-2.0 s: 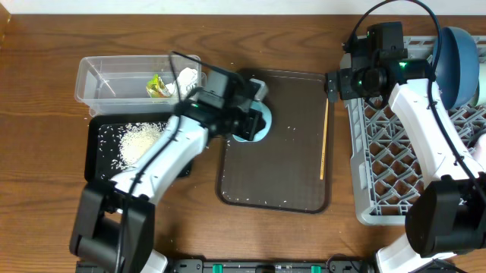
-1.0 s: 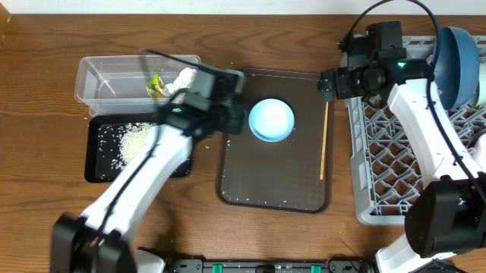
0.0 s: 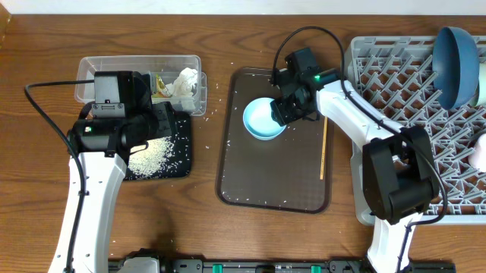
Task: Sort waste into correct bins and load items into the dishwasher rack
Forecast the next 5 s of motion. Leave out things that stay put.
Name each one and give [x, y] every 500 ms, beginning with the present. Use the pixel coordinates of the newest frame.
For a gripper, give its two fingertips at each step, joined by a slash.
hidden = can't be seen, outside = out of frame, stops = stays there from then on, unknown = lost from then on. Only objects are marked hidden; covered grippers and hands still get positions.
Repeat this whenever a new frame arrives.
small light blue bowl: [264, 118] [264, 118] [264, 118] [267, 123] [313, 58] [394, 51] [422, 52] [431, 54] [430, 66] [410, 81] [395, 89]
right gripper: [276, 119]/[293, 112] [278, 118]/[289, 114] [279, 118]/[287, 114] [281, 119]/[288, 116] [322, 60]/[331, 58] [385, 54]/[393, 52] [409, 55]/[417, 54] [418, 53]/[426, 51] [420, 58]/[428, 53] [399, 69]/[405, 61] [381, 77]/[386, 65]

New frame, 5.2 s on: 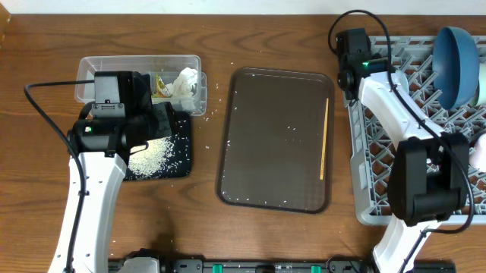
wooden chopstick: [324, 139] [324, 139] [324, 139] [324, 139] [322, 140] [320, 140] [322, 123] [365, 113] [374, 115] [369, 128] [369, 132]
right gripper: [380, 79]/[384, 65] [338, 106]/[355, 98] [306, 130]/[331, 128] [310, 146]/[331, 144] [315, 147]/[326, 146] [317, 147]/[323, 147] [319, 131]/[326, 131] [362, 120]/[368, 120] [371, 121]/[377, 121] [366, 121]/[383, 121] [360, 112]/[386, 112]

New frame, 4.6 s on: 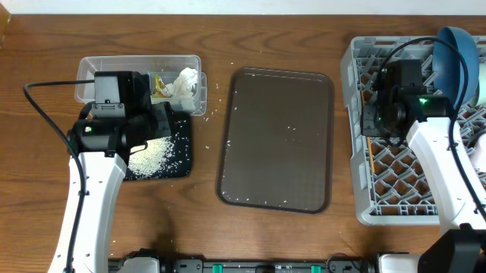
left gripper: [124, 111]/[168, 107] [124, 112]/[169, 108] [124, 119]/[174, 118] [119, 134]/[175, 134] [112, 150]/[171, 150] [112, 153]/[171, 153] [111, 160]/[171, 160] [115, 179]/[174, 180] [119, 166]/[172, 167] [123, 153]/[170, 154] [124, 148]/[170, 148]
right gripper: [364, 121]/[384, 121] [361, 109]/[389, 109] [372, 99]/[410, 100] [378, 105]/[425, 106] [373, 133]/[426, 134] [369, 149]/[422, 152] [368, 155]/[421, 158] stops

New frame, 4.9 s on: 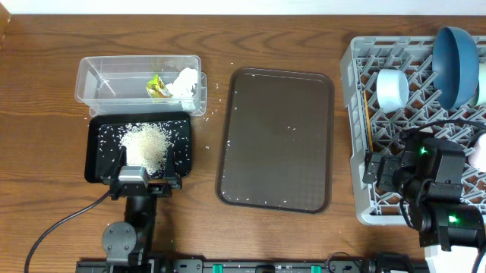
right gripper: [368, 155]/[421, 158] [368, 155]/[421, 158] [368, 155]/[421, 158] [368, 155]/[421, 158] [371, 155]/[424, 157] [376, 155]/[429, 156] [384, 149]/[437, 152] [371, 148]/[421, 148] [365, 148]/[413, 147] [358, 152]/[405, 149] [355, 156]/[403, 151]

